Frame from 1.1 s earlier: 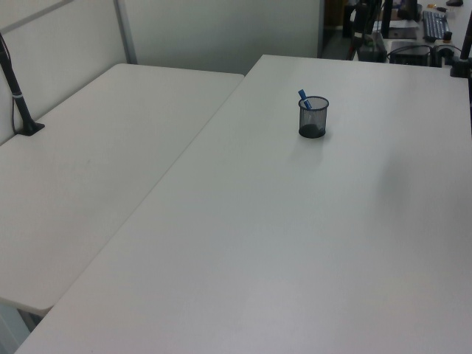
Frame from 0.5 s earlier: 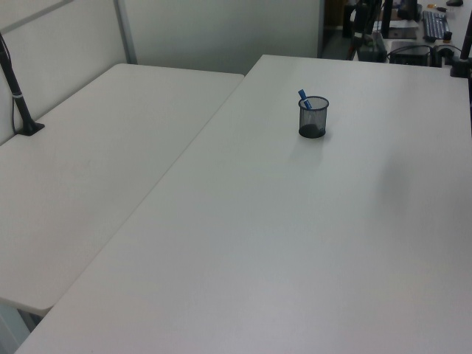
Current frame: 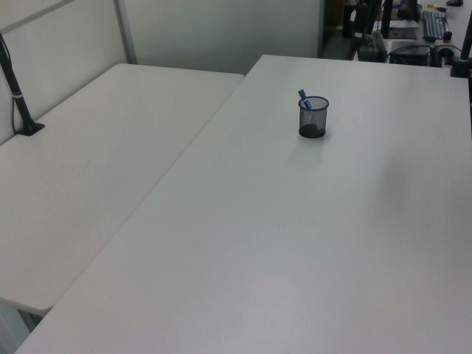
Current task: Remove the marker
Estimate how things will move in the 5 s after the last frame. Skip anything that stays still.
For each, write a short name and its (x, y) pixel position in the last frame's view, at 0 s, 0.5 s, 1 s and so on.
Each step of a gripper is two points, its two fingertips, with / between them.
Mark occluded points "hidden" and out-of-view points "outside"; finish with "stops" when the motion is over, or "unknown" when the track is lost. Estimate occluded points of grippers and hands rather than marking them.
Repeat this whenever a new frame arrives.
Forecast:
blue and white marker: (310, 111) (310, 111) (310, 111) (310, 111) (310, 111) (310, 112) (310, 112) (308, 96) (320, 62) (318, 113) (316, 150)
gripper: (367, 34)/(357, 46) (368, 34)/(364, 46) (349, 45)/(334, 57) (327, 64)/(308, 75) (311, 82)/(295, 92) (300, 89)/(293, 94) (298, 92)/(295, 94) (295, 78)/(292, 80) (308, 38)/(305, 39) (300, 90)/(298, 92) (294, 135)/(292, 138)

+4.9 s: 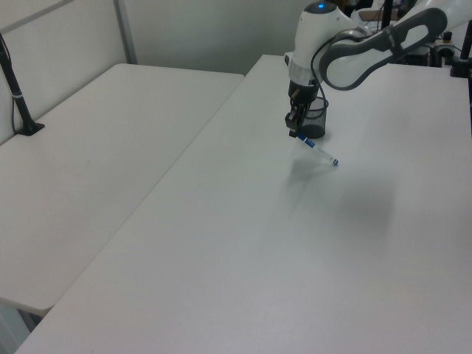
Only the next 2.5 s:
blue and white marker: (317, 149) (308, 154) (305, 161) stops
gripper: (295, 133)/(293, 136) (284, 143)/(282, 146) (282, 147)/(277, 155) (284, 126)/(271, 142) (323, 65)/(308, 80) (369, 27)/(352, 39)

